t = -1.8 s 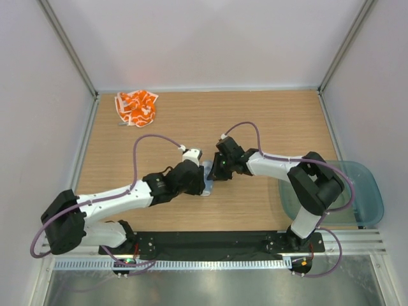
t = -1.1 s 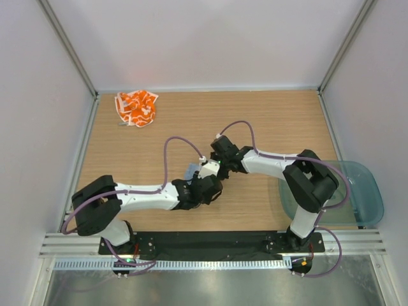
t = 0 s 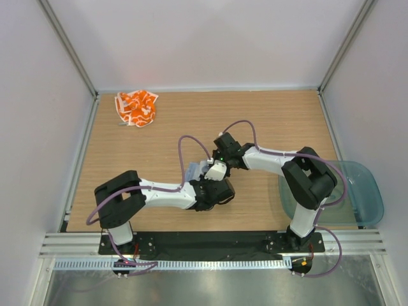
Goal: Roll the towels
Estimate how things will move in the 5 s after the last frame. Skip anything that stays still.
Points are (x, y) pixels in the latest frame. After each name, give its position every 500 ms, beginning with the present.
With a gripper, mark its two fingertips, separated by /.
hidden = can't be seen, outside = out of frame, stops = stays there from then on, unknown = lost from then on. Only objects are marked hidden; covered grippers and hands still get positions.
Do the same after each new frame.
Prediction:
robot's left gripper: (204, 188)/(206, 189) (200, 192)/(202, 192) (194, 190)/(196, 190) (194, 190)/(195, 189) (193, 189)/(194, 188) (195, 188)/(200, 186) (201, 186)/(211, 189) (202, 184)/(212, 188) (205, 185)/(214, 188) (203, 185)/(212, 187) (198, 187)/(207, 188)
robot's right gripper: (207, 179)/(208, 179) (208, 171)/(219, 175) (221, 154)/(234, 159) (205, 175)/(215, 181) (194, 178)/(197, 180) (203, 175)/(206, 177) (208, 176)/(211, 177) (209, 178)/(212, 179) (208, 180)/(211, 181) (207, 180)/(212, 181) (203, 178)/(216, 181)

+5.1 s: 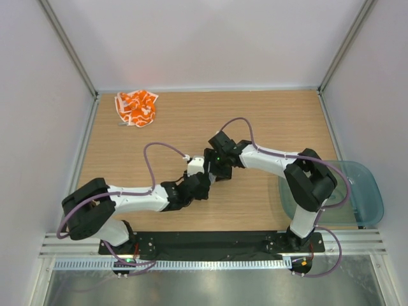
rolled blue towel: (205, 175) (202, 175) (198, 174) (198, 173) (198, 170) (263, 140) (299, 177) (291, 181) (255, 167) (248, 175) (249, 177)
translucent teal plastic bin: (331, 193) (331, 193) (331, 193) (331, 193) (331, 193) (331, 193) (331, 193) (330, 193) (290, 182) (279, 178) (279, 178)
robot's left gripper: (198, 187)/(207, 188) (196, 185)/(204, 185) (194, 184)/(201, 183) (195, 183)/(201, 182) (190, 188)/(201, 187) stops
robot's right gripper: (202, 176)/(216, 179) (206, 168)/(220, 173) (203, 173)/(213, 177) (195, 173)/(200, 175) (197, 170)/(201, 171) (262, 140)/(268, 142) (298, 170)/(305, 172) (286, 179)/(292, 179) (246, 166)/(252, 167) (246, 179)/(251, 181) (249, 179)/(254, 181)

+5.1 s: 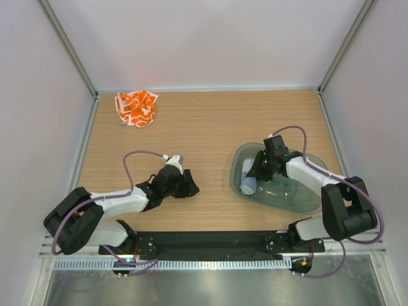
rolled blue towel: (249, 177) (251, 174) (249, 173) (250, 174) (257, 176) (270, 177) (279, 177) stops
orange floral towel: (136, 108) (136, 108) (136, 108) (136, 108) (136, 108) (136, 108) (137, 108) (137, 108) (138, 108) (154, 123) (180, 144)
translucent teal plastic bin: (279, 178) (279, 178) (279, 178) (280, 178) (288, 177) (302, 175) (312, 173) stops
robot's left gripper: (189, 189)/(198, 189) (189, 189)/(198, 189) (189, 190)/(198, 189) (185, 191)/(193, 190) (170, 182)/(182, 179) (155, 166)/(169, 161) (129, 139)/(138, 130) (135, 130)/(142, 122) (140, 122)/(140, 122) (165, 115)/(165, 115) (184, 154)/(196, 149)
robot's right gripper: (249, 176)/(253, 178) (250, 170)/(262, 174) (244, 164)/(258, 167) (214, 175)/(223, 175) (225, 182)/(235, 182) (249, 180)/(259, 181) (228, 172)/(240, 171) (223, 174)/(235, 173) (223, 177)/(235, 176) (233, 166)/(245, 166) (240, 165)/(255, 165)

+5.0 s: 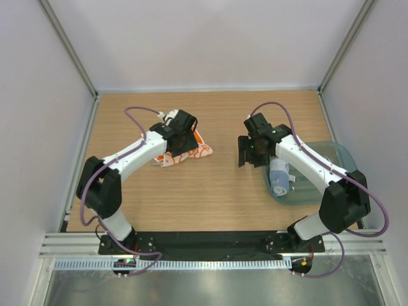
orange floral towel: (182, 146) (181, 143) (181, 143) (181, 143) (180, 143) (179, 143) (172, 148) (169, 153) (171, 155) stops
robot's left gripper: (182, 152)/(194, 147) (160, 153)/(170, 146) (164, 154)/(173, 148) (169, 151)/(170, 151) (169, 146)/(169, 146) (160, 162)/(160, 162) (155, 180)/(155, 180) (151, 186)/(151, 186) (150, 189)/(150, 189) stops
robot's right gripper: (240, 165)/(254, 166) (235, 167)/(249, 168) (232, 169)/(246, 170) (232, 169)/(246, 170) (222, 154)/(236, 156) (194, 125)/(206, 127) (183, 124)/(193, 127) (181, 125)/(188, 127) (192, 131)/(201, 133) (198, 121)/(207, 124) (197, 124)/(205, 126)

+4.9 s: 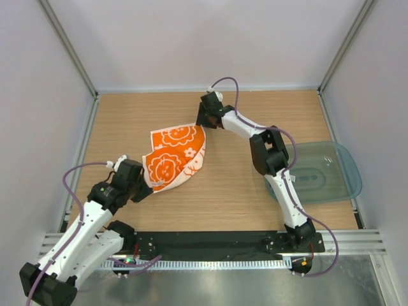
orange floral towel: (174, 155) (173, 156) (185, 152) (197, 159) (189, 131) (189, 126) (190, 158) (188, 161) (186, 163) stops
robot's left gripper: (151, 191)/(151, 191) (151, 191)/(151, 191) (151, 183)/(151, 183) (149, 163)/(149, 163) (152, 105)/(152, 105) (131, 124)/(131, 124) (140, 179)/(140, 179) (130, 181)/(130, 181) (127, 183)/(127, 183) (127, 182)/(127, 182) (124, 167)/(124, 167)
robot's right gripper: (197, 124)/(206, 126) (197, 128)/(197, 128) (226, 130)/(226, 130) (243, 154)/(243, 154) (234, 98)/(234, 98) (248, 123)/(248, 123) (239, 177)/(239, 177) (243, 184)/(243, 184) (243, 183)/(243, 183) (241, 175)/(241, 175) (236, 162)/(236, 162)

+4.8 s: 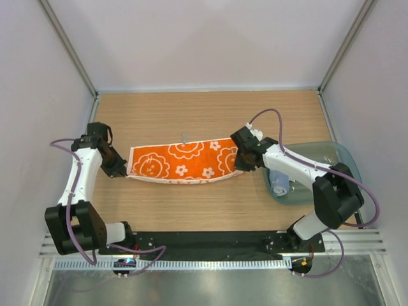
orange floral towel: (185, 162) (184, 158) stops
robot's left gripper: (126, 175)/(126, 175) (124, 160)/(124, 160) (126, 156)/(126, 156) (126, 150)/(126, 150) (127, 149)/(127, 149) (124, 143)/(130, 139) (130, 143)/(134, 140) (139, 160)/(141, 158) (138, 167)/(140, 165) (130, 169)/(132, 167) (121, 163)/(122, 161)
robot's right gripper: (239, 168)/(239, 168) (235, 152)/(235, 152) (232, 142)/(232, 142) (230, 136)/(230, 136) (230, 139)/(230, 139) (226, 134)/(236, 136) (214, 130)/(217, 131) (204, 154)/(204, 154) (219, 155)/(219, 155) stops

